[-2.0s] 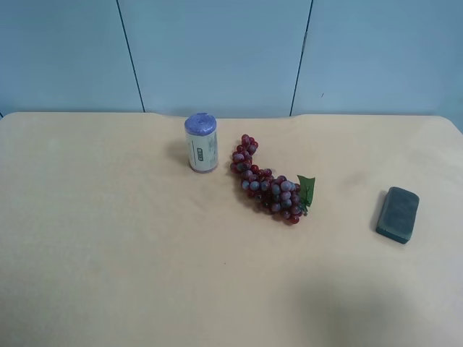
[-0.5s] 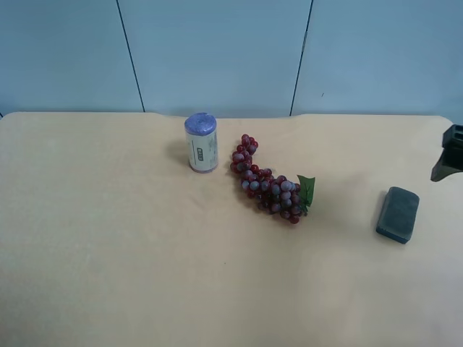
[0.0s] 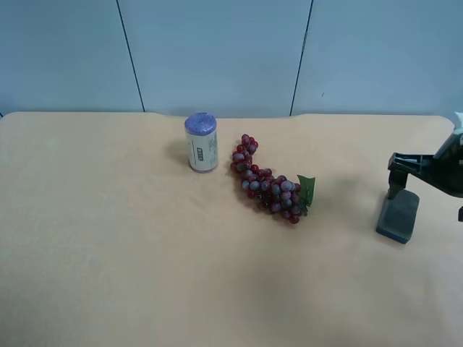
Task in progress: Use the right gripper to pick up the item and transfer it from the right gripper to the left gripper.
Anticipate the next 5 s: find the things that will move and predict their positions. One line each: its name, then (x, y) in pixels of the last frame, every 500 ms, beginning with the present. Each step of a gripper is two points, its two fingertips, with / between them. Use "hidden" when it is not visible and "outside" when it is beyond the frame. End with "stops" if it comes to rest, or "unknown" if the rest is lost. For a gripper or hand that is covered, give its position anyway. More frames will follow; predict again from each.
dark felt board eraser: (398, 215) (398, 215) (398, 215) (394, 213) (395, 213) (409, 202) (403, 181) (347, 162) (295, 161) (240, 175) (206, 176)
right gripper: (391, 199)/(459, 220) (372, 207)/(436, 228) (362, 212)/(422, 236) (375, 216)/(409, 229) (382, 217)/(408, 228) (397, 209)/(423, 219) (395, 189)/(402, 195) (350, 166)/(354, 177) (308, 166)/(309, 178) (263, 182)/(260, 196) (234, 183)/(230, 199)

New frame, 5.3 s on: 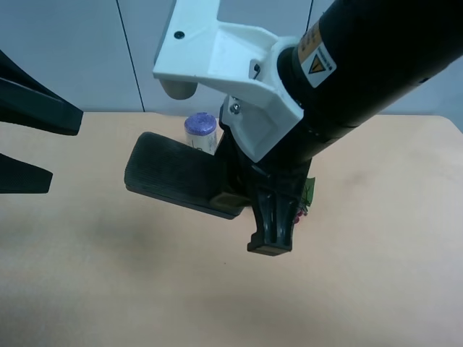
dark felt board eraser: (186, 176) (149, 149) (117, 125) (93, 124) (83, 129) (84, 130) (89, 124) (91, 119) stops
left gripper: (80, 123)/(50, 183) (82, 98)/(60, 170) (81, 76)/(66, 161) (87, 82)/(72, 166) (90, 112)/(79, 169) (88, 140)/(79, 168) (89, 137)/(81, 162) (90, 132)/(82, 158) stops
right gripper: (216, 183)/(211, 201) (182, 158)/(175, 179) (155, 135)/(145, 160) (135, 133)/(125, 160) (126, 138)/(115, 165) (125, 137)/(112, 165) (128, 116)/(102, 188) (156, 96)/(115, 202) (296, 120)/(261, 225) (417, 156)/(391, 260) (454, 228)/(441, 338)

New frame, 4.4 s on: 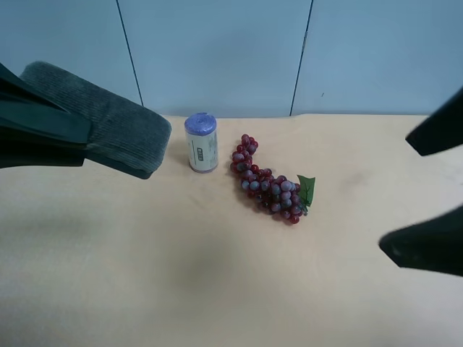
dark felt board eraser: (91, 119) (92, 119) (92, 119) (92, 118) (92, 109) (95, 77) (111, 67) (116, 116) (111, 141) (106, 169) (106, 169)
left gripper: (90, 132)/(82, 158) (90, 132)/(83, 158) (90, 131)/(83, 158) (90, 131)/(83, 158) (92, 122)/(85, 148) (103, 88)/(95, 110) (123, 75)/(113, 88) (126, 118)/(113, 129) (123, 119)/(96, 136) (113, 86)/(70, 115) (61, 27)/(7, 54)
right gripper: (412, 146)/(385, 249) (452, 225)/(438, 335) outside outside outside outside outside outside outside outside outside

